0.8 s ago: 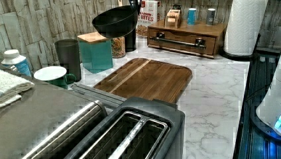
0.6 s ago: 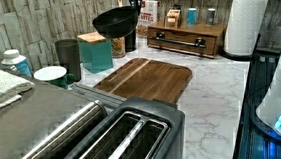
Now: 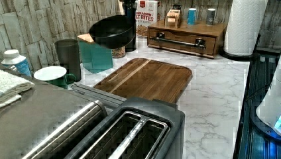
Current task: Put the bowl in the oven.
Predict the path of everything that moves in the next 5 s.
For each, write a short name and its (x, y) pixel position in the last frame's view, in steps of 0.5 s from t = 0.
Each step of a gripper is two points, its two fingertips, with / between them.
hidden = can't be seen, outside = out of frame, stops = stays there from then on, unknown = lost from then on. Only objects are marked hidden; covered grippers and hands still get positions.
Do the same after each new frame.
black bowl: (113, 32) (100, 44) (95, 64) (87, 77) (75, 82) (65, 96) hidden hidden hidden hidden hidden
black robot gripper: (129, 24)/(131, 23) (115, 34)/(117, 33) (109, 52)/(112, 51) (102, 66)/(104, 64) (92, 70)/(94, 69) (79, 88)/(81, 87) (71, 100)/(73, 99) (64, 106)/(70, 106) (50, 98)/(73, 105) (38, 77)/(69, 85) (30, 55)/(63, 63)

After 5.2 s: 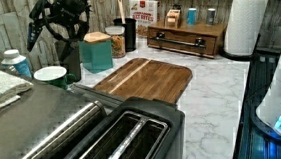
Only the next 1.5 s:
black robot gripper: (29, 52)/(61, 61) (32, 57)/(65, 65) (34, 61)/(67, 68) (35, 63)/(66, 69)

